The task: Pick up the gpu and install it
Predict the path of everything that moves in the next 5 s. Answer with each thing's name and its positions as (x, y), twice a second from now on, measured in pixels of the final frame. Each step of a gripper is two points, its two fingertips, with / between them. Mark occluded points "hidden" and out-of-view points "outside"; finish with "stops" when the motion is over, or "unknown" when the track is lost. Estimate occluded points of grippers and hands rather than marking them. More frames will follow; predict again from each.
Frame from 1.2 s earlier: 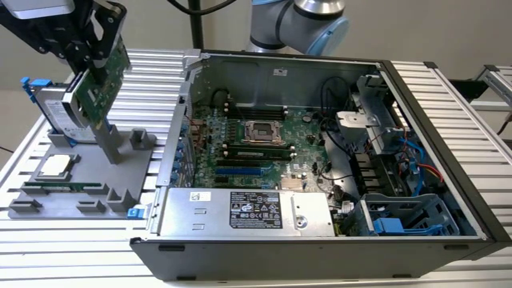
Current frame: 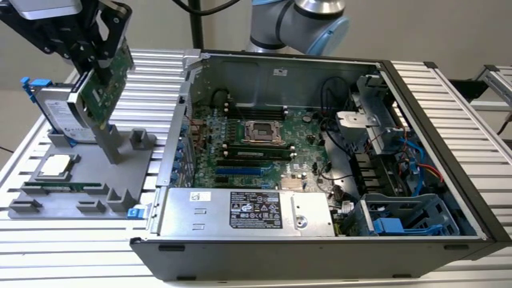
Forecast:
green and black graphics card: (102, 86) (105, 86) (108, 86) (111, 87) (115, 87) (116, 87) (117, 87) (121, 87) (126, 87) (131, 88) (136, 88)
gripper: (97, 79)/(97, 79) (99, 79)/(99, 79) (101, 79)/(101, 79) (105, 79)/(105, 79) (110, 79)/(110, 79) (111, 79)/(111, 79) (113, 79)/(113, 79) (116, 79)/(116, 79) (120, 79)/(120, 79) (126, 79)/(126, 79) (132, 80)/(132, 80)

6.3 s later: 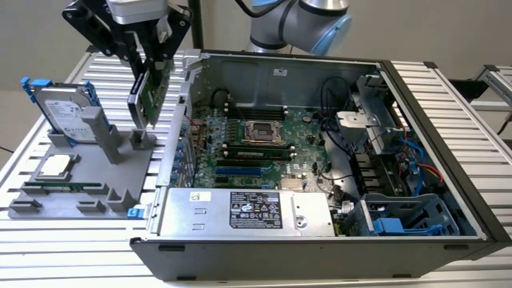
green and black graphics card: (150, 88) (156, 88) (162, 88) (168, 88) (175, 88) (181, 88) (187, 88) (192, 88) (198, 88) (205, 88) (212, 88)
gripper: (149, 80)/(149, 80) (155, 80)/(155, 80) (162, 81)/(162, 81) (168, 81)/(168, 81) (175, 81)/(175, 81) (181, 81)/(181, 81) (188, 81)/(188, 81) (194, 82)/(194, 82) (200, 82)/(200, 82) (207, 82)/(207, 82) (213, 82)/(213, 82)

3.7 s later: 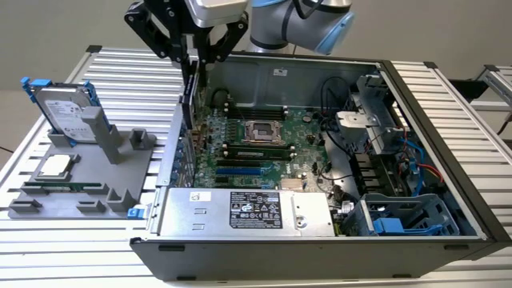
green and black graphics card: (194, 88) (201, 88) (208, 88) (214, 88) (221, 88) (229, 88) (236, 88) (243, 88) (250, 88) (258, 88) (265, 89)
gripper: (197, 82)/(197, 82) (203, 82)/(203, 82) (209, 82)/(209, 82) (215, 82)/(215, 82) (221, 83)/(221, 83) (228, 83)/(228, 83) (234, 83)/(234, 83) (242, 83)/(242, 83) (249, 83)/(249, 83) (256, 84)/(256, 84) (263, 84)/(263, 84)

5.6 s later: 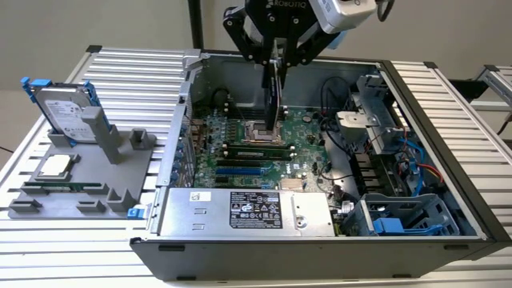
green and black graphics card: (274, 89) (281, 89) (287, 89) (293, 89) stops
gripper: (271, 84)/(271, 84) (278, 84)/(278, 84) (285, 84)/(285, 84) (292, 85)/(292, 85) stops

